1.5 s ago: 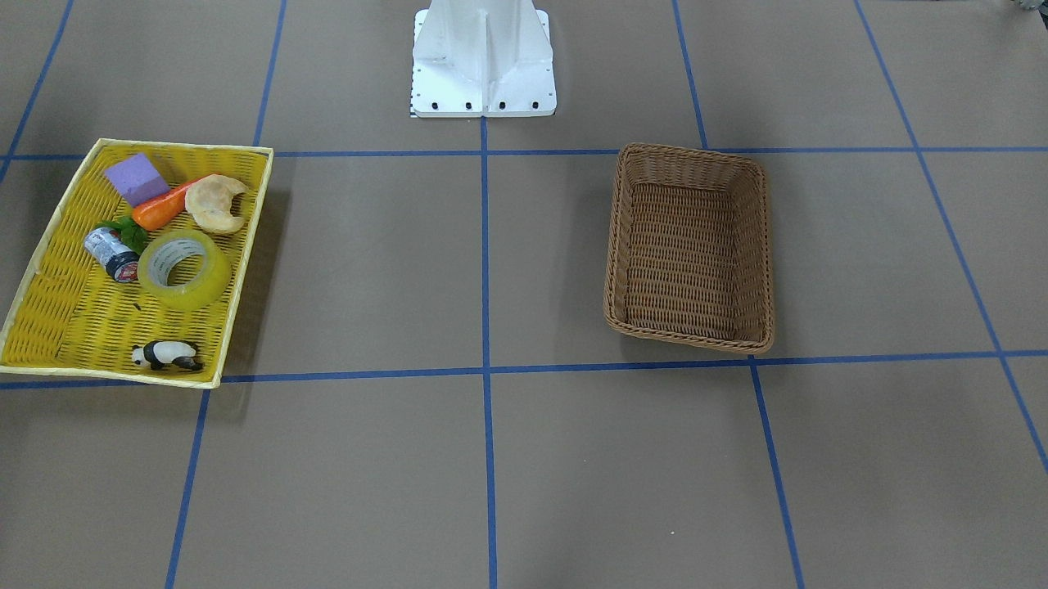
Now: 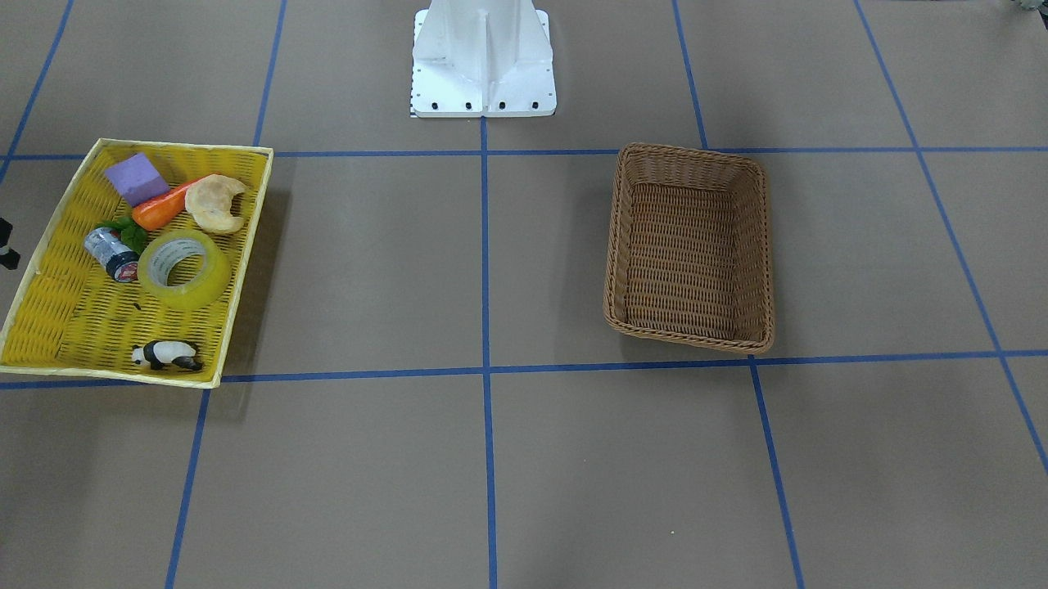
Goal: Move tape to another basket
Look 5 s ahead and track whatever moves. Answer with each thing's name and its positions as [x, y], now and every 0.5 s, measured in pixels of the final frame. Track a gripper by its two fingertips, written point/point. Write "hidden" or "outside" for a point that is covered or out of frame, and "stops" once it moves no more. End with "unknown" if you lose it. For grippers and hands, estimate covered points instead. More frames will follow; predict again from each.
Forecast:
yellow tape roll: [183, 270] [183, 270] [183, 270] [183, 270] [183, 270] [183, 270] [200, 261] [237, 241] [274, 222] [320, 186] [368, 141]
robot's left gripper: outside outside outside outside outside outside outside outside outside [1031, 215]/[998, 196] [914, 192]/[876, 163]
robot's right gripper: [16, 265]/outside [92, 260]/[27, 272] [163, 259]/[102, 275] [182, 265]/[128, 287] [177, 277]/[128, 298] [163, 285]/[147, 292] [148, 280]/[134, 286] [148, 271]/[135, 278] [231, 257]/[218, 264] [303, 200]/[292, 209] [356, 157]/[345, 168]

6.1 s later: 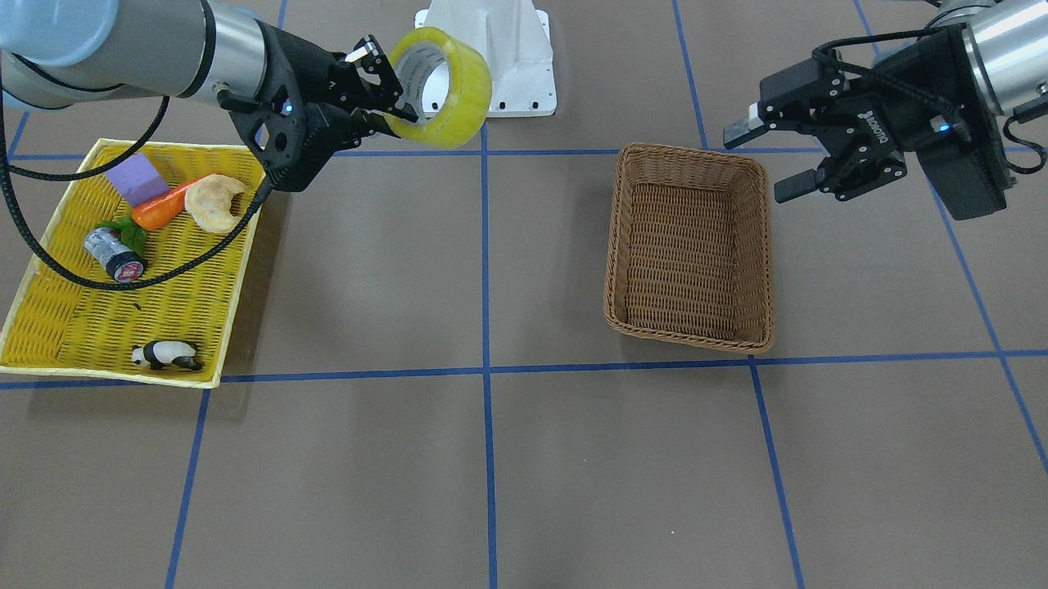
yellow tape roll: [437, 88] [444, 78] [450, 69] [474, 62] [514, 59] [520, 54] [527, 45] [536, 36] [542, 35] [548, 37] [552, 35]
robot's left gripper: [772, 193]/[725, 143] [745, 256]/[703, 200] [615, 212]/[592, 167] [574, 165]/[564, 127] [563, 110]/[561, 71] [562, 67]/[568, 22] [569, 40]/outside [569, 30]/outside [563, 22]/outside [540, 5]/outside [536, 7]/outside
robot's right gripper: [418, 115]/[407, 128] [422, 110]/[412, 123] [429, 102]/[418, 116] [444, 94]/[434, 110] [499, 92]/[489, 109] [504, 87]/[496, 104] [515, 74]/[508, 92] [527, 65]/[521, 82] [531, 62]/[526, 79] [538, 69]/[533, 84] [541, 57]/[536, 72]

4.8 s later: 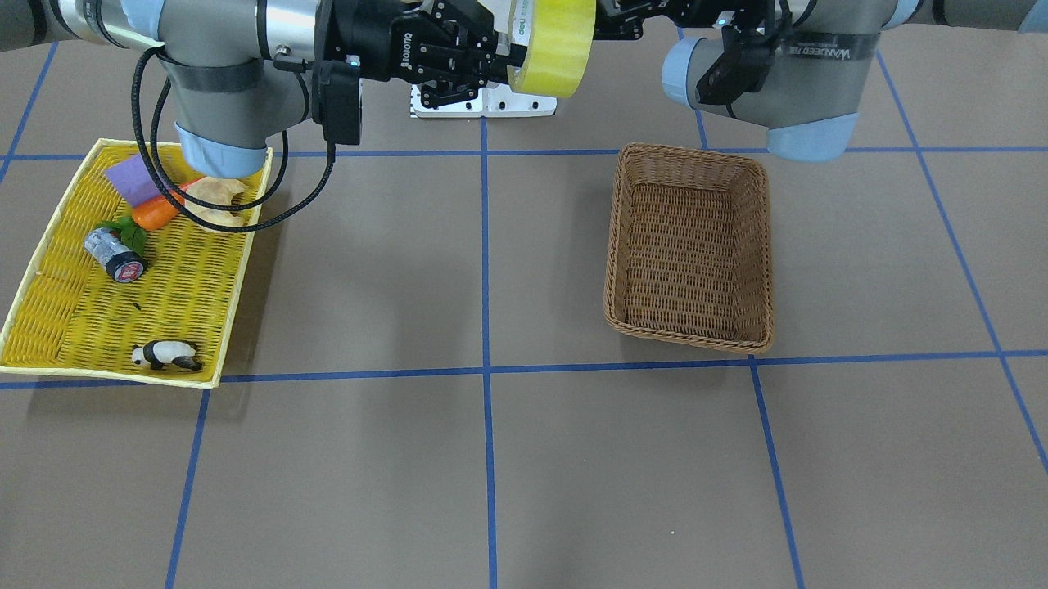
yellow tape roll: [552, 38] [553, 29] [555, 21] [558, 13] [560, 6] [615, 27] [682, 57] [750, 90] [781, 123] [723, 159] [706, 196]
robot's left gripper: [535, 6]/outside [541, 5]/outside outside outside outside outside [700, 40]/[700, 20] [772, 91]/[767, 80] [754, 127]/[744, 127] [692, 173]/[680, 177] [674, 223]/[661, 228]
robot's right gripper: [541, 60]/[535, 75] [541, 52]/[535, 67] [542, 48]/[536, 63] [547, 37]/[539, 58] [533, 11]/[511, 77] [451, 41]/[438, 109] [356, 75]/[346, 145] [291, 123]/[280, 184] [232, 174]/[216, 224] [174, 204]/[157, 242] [158, 224]/[139, 254]

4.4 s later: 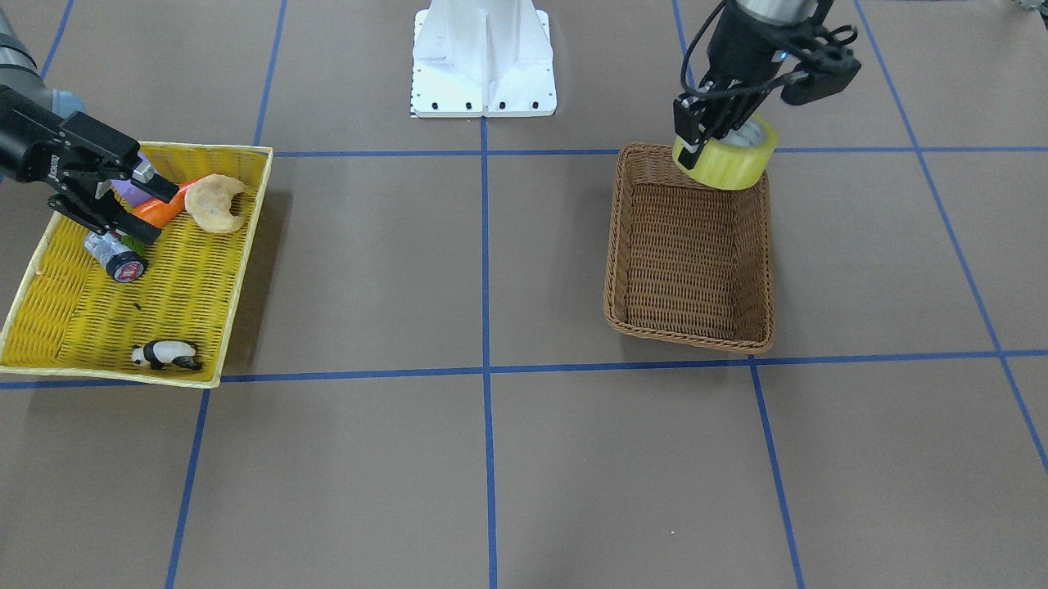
yellow tape roll: [725, 152] [709, 190] [693, 228] [693, 244] stops
robot's left gripper: [700, 158]/[688, 162] [675, 219]/[662, 224] [663, 239]/[651, 244] [668, 249]/[657, 254] [673, 254]/[662, 258] [683, 254]/[658, 265] [693, 243]/[646, 260] [785, 250]/[731, 262] [995, 289]/[922, 292] outside outside
robot's right gripper: [181, 200]/[164, 240] [159, 223]/[140, 253] [155, 230]/[136, 257] [147, 233]/[128, 260] [119, 242]/[97, 270] [75, 264]/[44, 291] [9, 282]/outside outside outside outside outside

